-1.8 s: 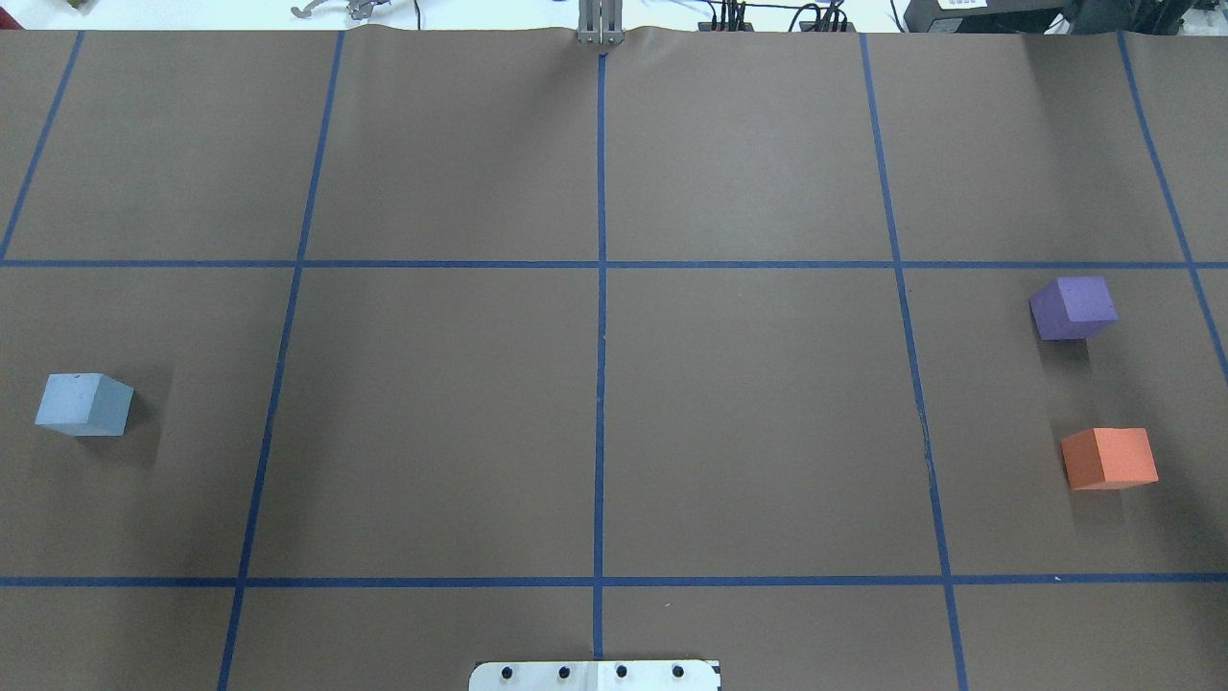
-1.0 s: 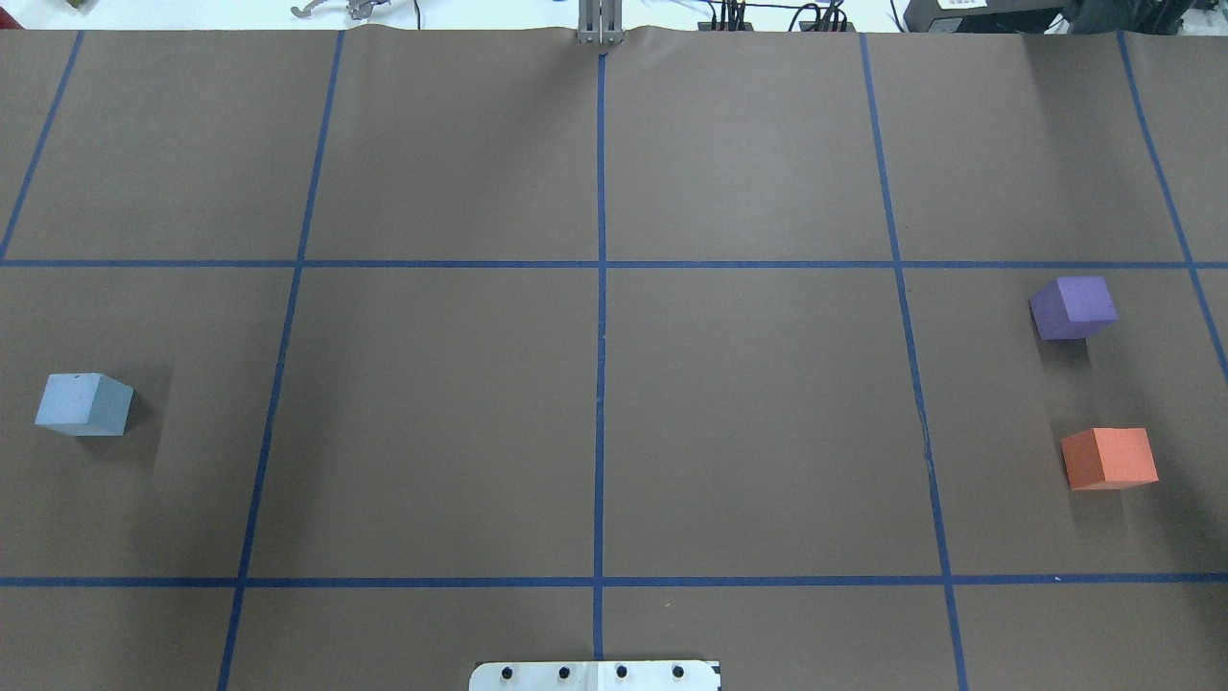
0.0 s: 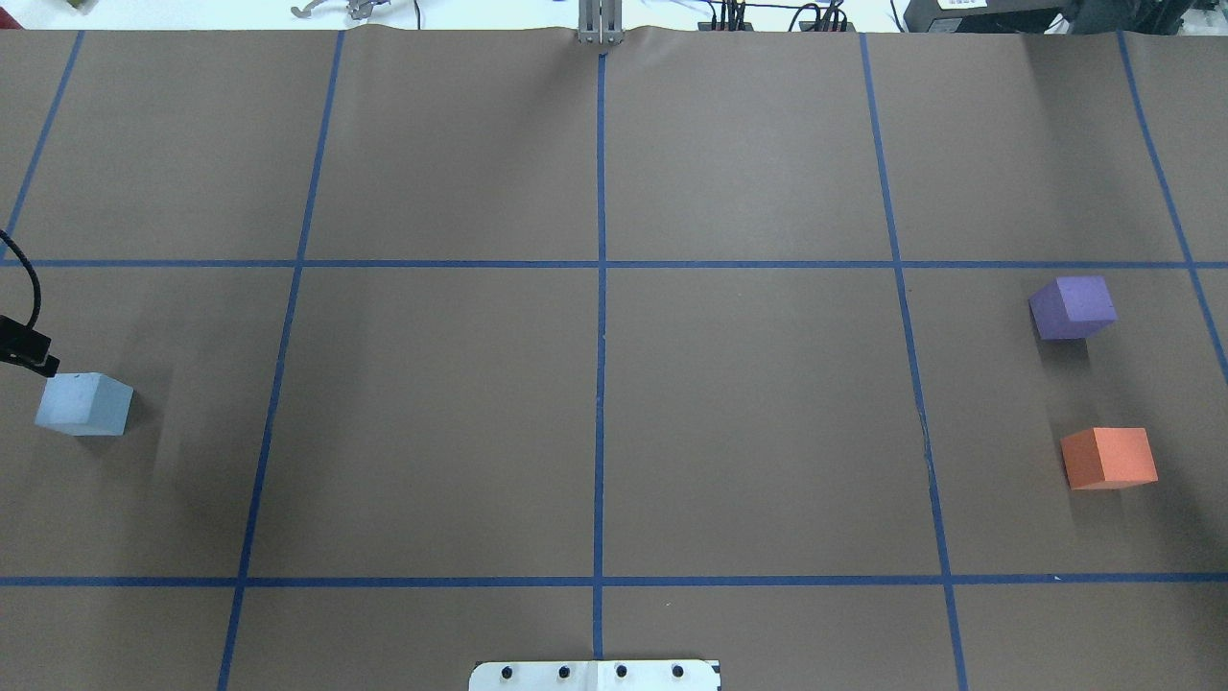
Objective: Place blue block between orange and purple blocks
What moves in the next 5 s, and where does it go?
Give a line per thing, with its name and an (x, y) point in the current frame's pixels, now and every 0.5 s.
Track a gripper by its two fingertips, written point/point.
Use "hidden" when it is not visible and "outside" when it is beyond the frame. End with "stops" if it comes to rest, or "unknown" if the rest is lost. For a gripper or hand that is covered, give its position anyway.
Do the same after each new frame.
light blue block: (84, 403) (84, 403) (84, 403) (84, 403) (237, 361) (416, 334) (642, 356) (731, 388) stops
robot's left gripper: outside/(49, 368) (6, 385)/(80, 388) (44, 394)/(115, 402) (58, 399)/(125, 404) (156, 361)/(202, 362) (417, 324)/(463, 324) (630, 348)/(677, 347) (701, 386)/(746, 387) (697, 359)/(768, 360) (613, 274)/(691, 276) (407, 234)/(485, 240)
robot's right gripper: outside outside outside outside outside (1192, 314)/outside (1179, 322)/outside (1166, 327)/outside (1150, 327)/(1218, 314) (998, 305)/(1068, 308) (794, 340)/(865, 350)

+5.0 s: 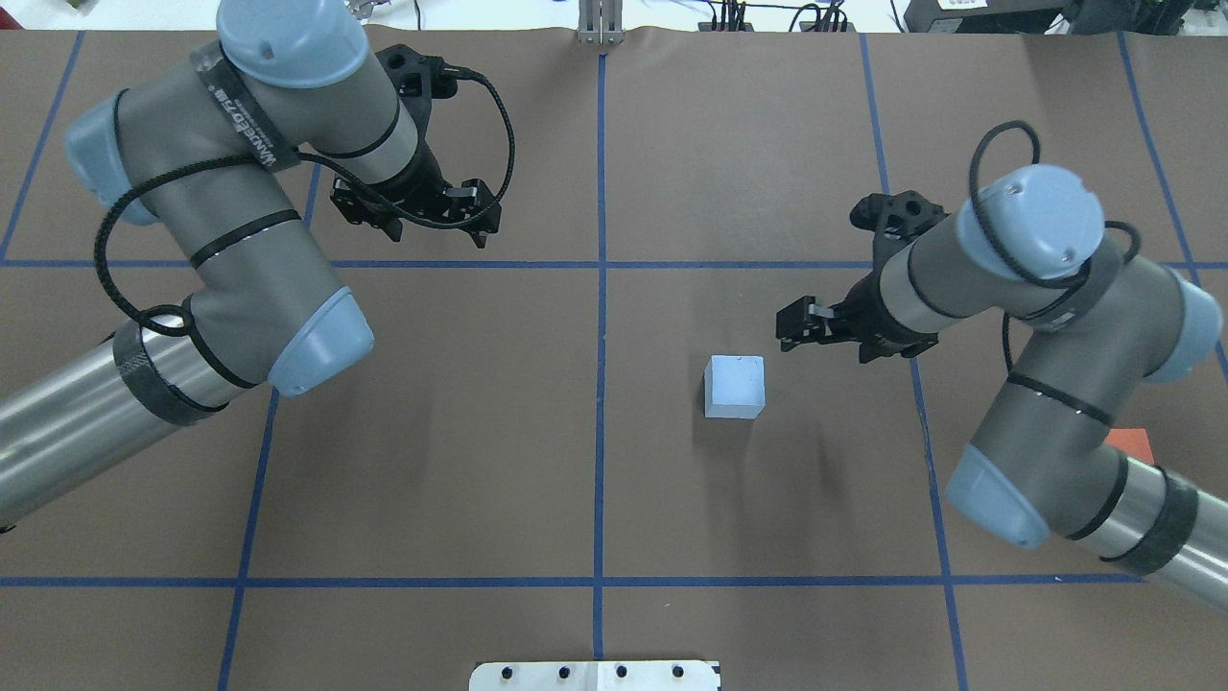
light blue block: (735, 386) (735, 386) (734, 388) (733, 389) (735, 389) (737, 388) (874, 352) (1015, 362) (1077, 377) (1087, 383) (1090, 385)
robot's right gripper: (789, 342)/(861, 352) (717, 377)/(788, 380) (712, 377)/(782, 379) (706, 375)/(776, 377) (705, 379)/(774, 381) (713, 384)/(762, 385) (828, 340)/(875, 344) (990, 355)/(1038, 358) (1043, 371)/(1091, 375) (1054, 379)/(1099, 383) (1060, 383)/(1105, 386)

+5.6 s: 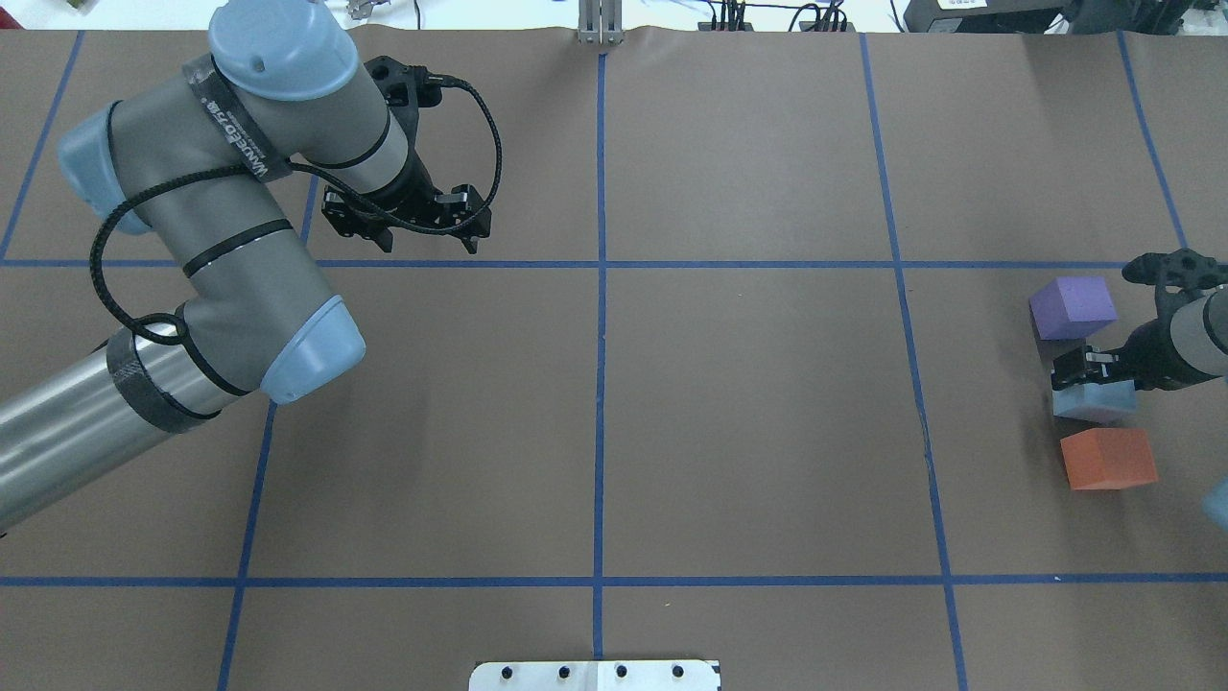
robot's left gripper: (394, 244)/(471, 246) (393, 240)/(471, 242) (247, 178)/(330, 186) outside/(18, 160) outside outside outside outside outside outside outside
robot's right gripper: (1058, 382)/(1112, 386) (1079, 363)/(1149, 367) (1175, 324)/outside outside outside outside outside outside outside outside outside

